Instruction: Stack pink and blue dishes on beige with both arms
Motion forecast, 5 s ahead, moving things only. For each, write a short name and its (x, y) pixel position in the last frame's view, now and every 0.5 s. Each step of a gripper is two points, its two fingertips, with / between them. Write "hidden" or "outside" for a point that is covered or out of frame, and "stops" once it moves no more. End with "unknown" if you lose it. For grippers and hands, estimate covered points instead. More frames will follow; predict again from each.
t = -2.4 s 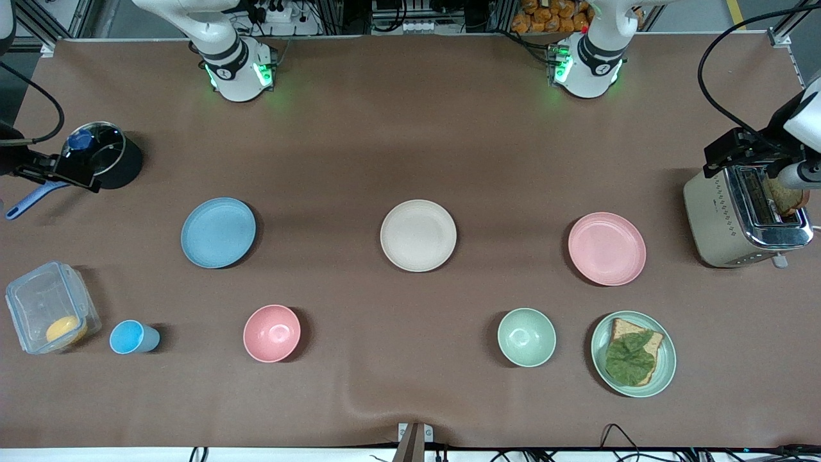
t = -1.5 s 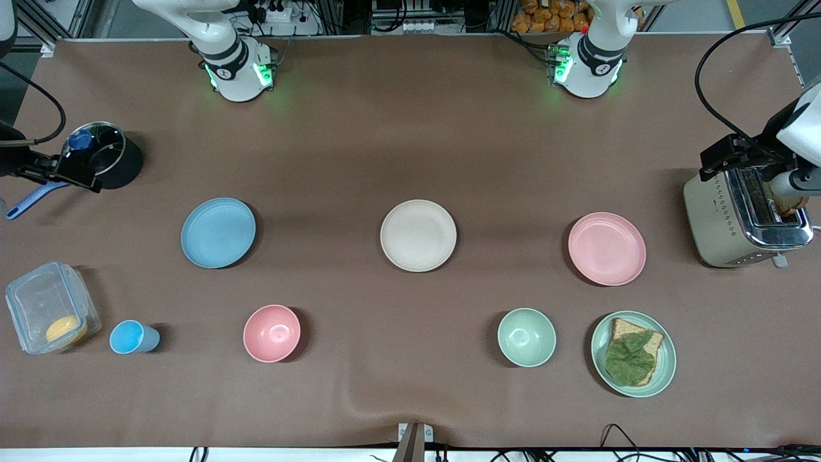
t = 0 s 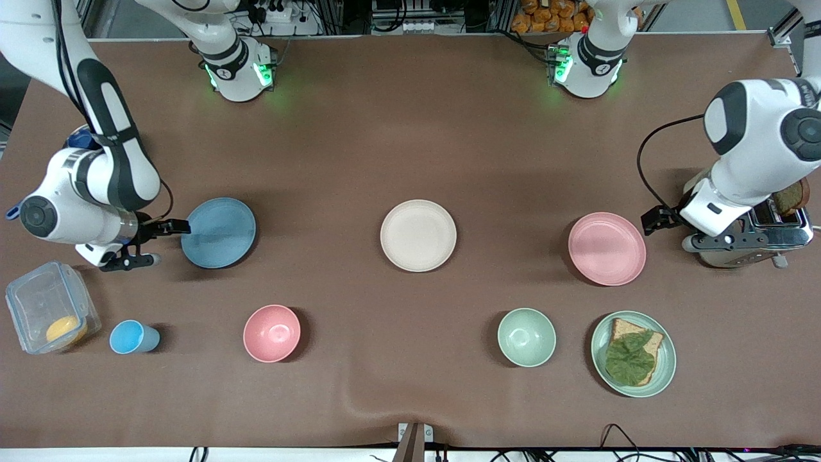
blue plate: (218, 232) (218, 232) (221, 229) (221, 227) (219, 226) (215, 227) (212, 229) (213, 230) (233, 231) (266, 232) (324, 226)
pink plate: (607, 248) (607, 248) (607, 248) (607, 248) (602, 253) (574, 253) (511, 238) (447, 223) (428, 224) (420, 229) (419, 233)
robot's left gripper: (648, 233)/(689, 232) (645, 242)/(682, 239) (634, 250)/(667, 247) (630, 249)/(654, 247) (634, 250)/(636, 250) (617, 256)/(619, 256) (546, 234)/(548, 234) (481, 222)/(482, 222) (455, 224)/(457, 224) (454, 228)/(456, 228) (451, 233)/(453, 233)
robot's right gripper: (156, 235)/(188, 230) (174, 237)/(201, 231) (187, 234)/(193, 232) (185, 231)/(186, 231) (183, 232)/(184, 231) (179, 232)/(180, 231) (174, 233)/(175, 233) (174, 234)/(175, 234) (187, 233)/(188, 232) (224, 232)/(225, 232) (286, 221)/(287, 221)

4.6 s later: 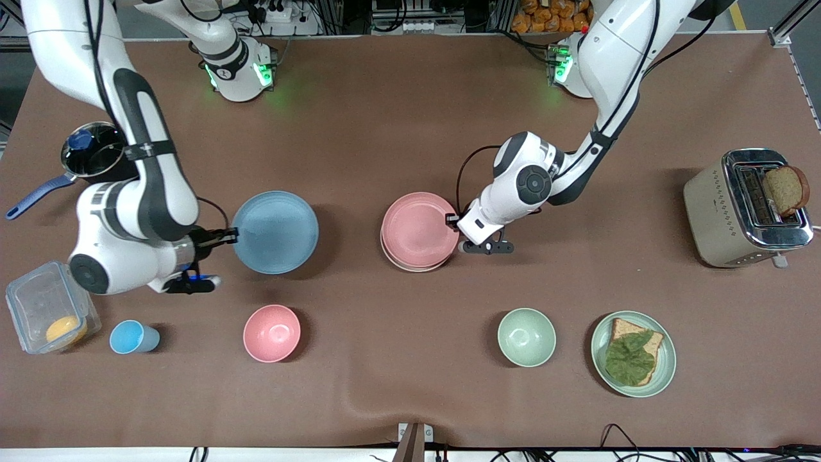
blue plate: (275, 232) (337, 224) (372, 222) (401, 230) (419, 232) stops
robot's left gripper: (453, 229)/(455, 229) (449, 233)/(454, 233) (444, 242)/(470, 243) (521, 245)/(561, 244) (577, 236)/(621, 231) (619, 226)/(669, 222) (641, 212)/(694, 205) (682, 201)/(739, 196) (679, 191)/(736, 187) (675, 185)/(731, 181) (671, 179)/(727, 176)
robot's right gripper: (237, 230)/(238, 230) (298, 220)/(299, 220) (335, 217)/(336, 217) (365, 221)/(366, 221) (384, 223)/(385, 223) (371, 227)/(392, 229) (264, 240)/(299, 244) (153, 247)/(191, 248) (73, 226)/(119, 226) (35, 199)/(87, 199) (34, 205)/(87, 205)

